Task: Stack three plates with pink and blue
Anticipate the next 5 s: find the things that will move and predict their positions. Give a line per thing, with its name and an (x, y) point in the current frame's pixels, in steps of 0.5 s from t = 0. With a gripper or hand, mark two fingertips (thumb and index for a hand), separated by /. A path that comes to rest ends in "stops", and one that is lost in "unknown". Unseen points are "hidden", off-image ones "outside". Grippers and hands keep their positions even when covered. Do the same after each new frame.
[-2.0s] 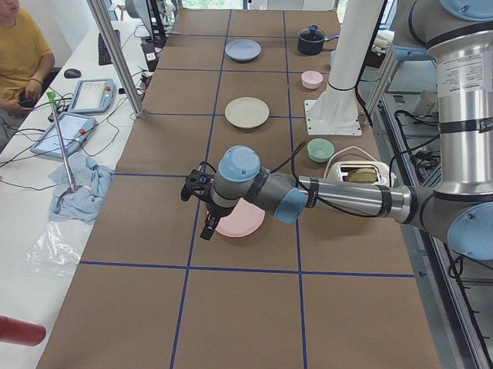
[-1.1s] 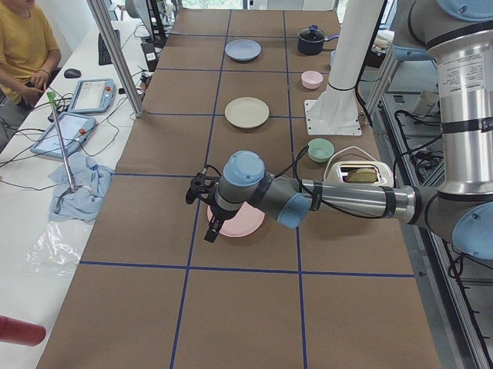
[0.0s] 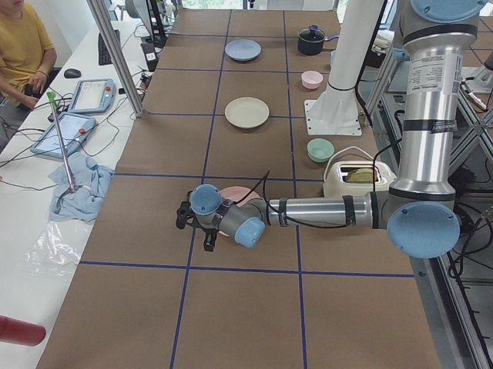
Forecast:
pink plate: (239, 211) (239, 210) (239, 209) (239, 207) (239, 205) (238, 203) (234, 171) (235, 129) (239, 109) (244, 107) (245, 108)
hand on the left: (35, 99)/(39, 107) outside outside outside outside (7, 98)/(9, 103) (6, 98)/(8, 102) (22, 83)/(25, 88) outside outside outside
hand on the right: (29, 83)/(34, 91) (38, 76)/(43, 81) (47, 69)/(52, 72) (54, 62)/(59, 64) (55, 62)/(60, 63) (55, 62)/(61, 62) (54, 62)/(60, 63) (43, 64)/(48, 67) outside outside outside
robot's left gripper: (212, 245)/(217, 222) (225, 241)/(229, 219) (229, 243)/(233, 221) (232, 244)/(235, 225) (233, 241)/(235, 228) (233, 232)/(233, 231) (230, 200)/(230, 199) (231, 151)/(231, 150) (241, 126)/(241, 125) (249, 121)/(249, 120) (250, 121)/(250, 121)

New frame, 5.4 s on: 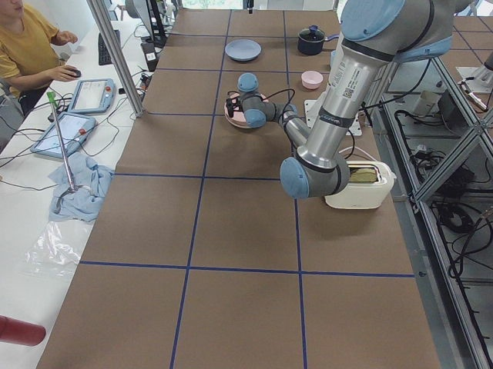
blue plate: (243, 50) (243, 50) (243, 50) (243, 50) (243, 50) (242, 50) (241, 52) (236, 57) (229, 69) (225, 81) (239, 101)
hand on the right: (68, 42)/(76, 41) (89, 26)/(95, 23) (99, 27)/(106, 24) (107, 30)/(116, 29) (111, 32)/(120, 32) (110, 32)/(118, 33) stops
robot's left gripper: (251, 123)/(251, 122) (251, 124)/(250, 120) (250, 121)/(249, 116) (241, 116)/(240, 111) (235, 120)/(235, 114) (234, 122)/(234, 117) (234, 122)/(234, 117) (235, 121)/(235, 115) (236, 124)/(236, 118) (235, 134)/(236, 128) (234, 138)/(235, 132)
robot's right gripper: (251, 11)/(248, 6) (250, 11)/(248, 6) (250, 13)/(247, 8) (245, 23)/(244, 17) (242, 37)/(242, 32) (243, 42)/(243, 37) (241, 42)/(241, 41) (240, 41)/(240, 41) (230, 45)/(231, 45) (230, 72)/(230, 72) (244, 91)/(244, 91)

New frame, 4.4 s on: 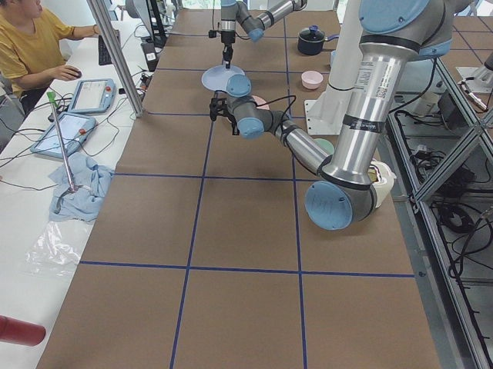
blue plate: (223, 78) (237, 98) (244, 105) (247, 106) (248, 106) stops
robot's left gripper: (235, 133)/(236, 127) (234, 138)/(235, 132) (234, 138)/(235, 132) (234, 138)/(235, 132) (234, 138)/(235, 131) (234, 138)/(235, 131) (232, 139)/(233, 132) (221, 154)/(223, 147) (197, 194)/(201, 187) (180, 239)/(186, 229) (175, 258)/(188, 232)
robot's right gripper: (229, 67)/(229, 67) (243, 90)/(243, 89) (249, 93)/(249, 93) (251, 92)/(252, 92) (253, 93)/(254, 93) (254, 94)/(255, 93) (248, 87)/(251, 84) (234, 64)/(239, 62) (230, 43)/(232, 39) (233, 21)/(232, 15) (238, 10)/(237, 4)

